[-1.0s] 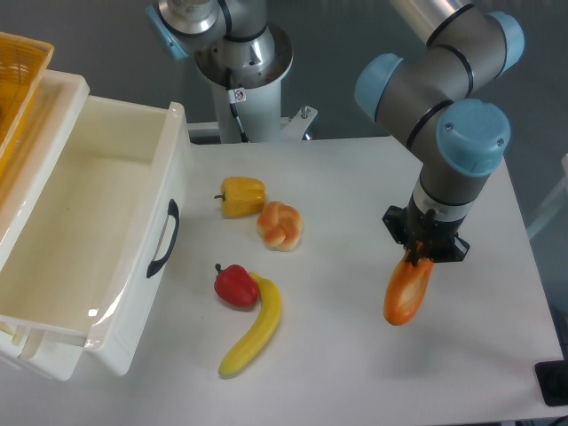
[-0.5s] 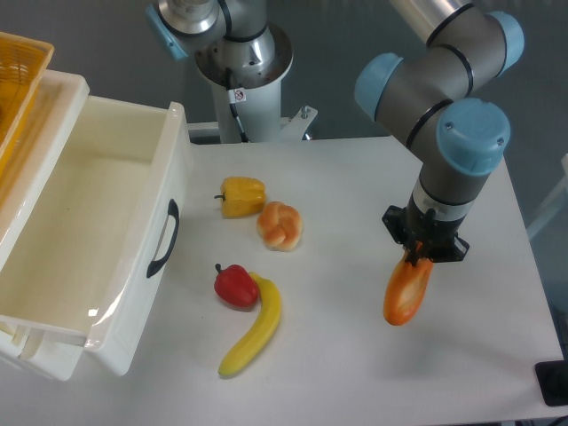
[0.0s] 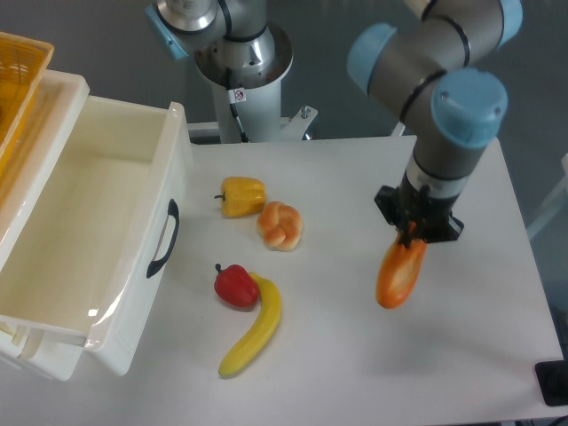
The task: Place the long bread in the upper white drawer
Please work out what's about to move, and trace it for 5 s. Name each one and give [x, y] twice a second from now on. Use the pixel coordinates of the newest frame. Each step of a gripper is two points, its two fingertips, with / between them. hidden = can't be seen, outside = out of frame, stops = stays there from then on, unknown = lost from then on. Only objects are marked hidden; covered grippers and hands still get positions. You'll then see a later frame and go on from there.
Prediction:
long orange baguette: [407, 251] [350, 234] [272, 212] [186, 193] [99, 173] [90, 198] [103, 256] [101, 251] stops
gripper: [409, 248]/[409, 248] [349, 228]/[349, 228] [260, 190]/[260, 190] [158, 162]/[158, 162] [96, 164]/[96, 164] [92, 195]/[92, 195] [108, 210]/[84, 201] [124, 213]/[74, 192] [208, 229]/[146, 212] [325, 258]/[271, 239] [399, 291]/[349, 270]

